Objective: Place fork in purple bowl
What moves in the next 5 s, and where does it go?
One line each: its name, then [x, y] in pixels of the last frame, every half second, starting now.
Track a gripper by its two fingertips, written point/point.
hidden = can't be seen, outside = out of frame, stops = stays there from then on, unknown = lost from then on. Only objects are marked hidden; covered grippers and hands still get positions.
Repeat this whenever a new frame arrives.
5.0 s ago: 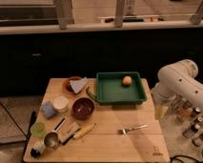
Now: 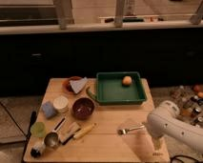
robot's right gripper: [157, 147]/[144, 124] [157, 147]/[144, 124] [158, 147]/[144, 125] [158, 146]/[144, 125] [157, 146]/[143, 125] [157, 145]/[143, 125] [158, 145]/[143, 125] [158, 144]/[142, 125] [157, 143]/[141, 125] [156, 143]/[139, 125] [148, 143]/[133, 124]

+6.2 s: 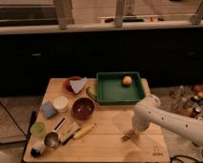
metal fork: [134, 133] [132, 132] [130, 131] [128, 130] [127, 129] [125, 128] [123, 128] [121, 127] stops
robot's right gripper: [136, 132]/[135, 131] [136, 131]/[135, 130] [135, 130]/[134, 129] [130, 127]/[129, 126] [129, 127]/[124, 121] [128, 125]/[122, 119] [130, 126]/[117, 112] [129, 124]/[116, 109] [130, 128]/[116, 111] [130, 130]/[117, 112] [128, 131]/[116, 115]

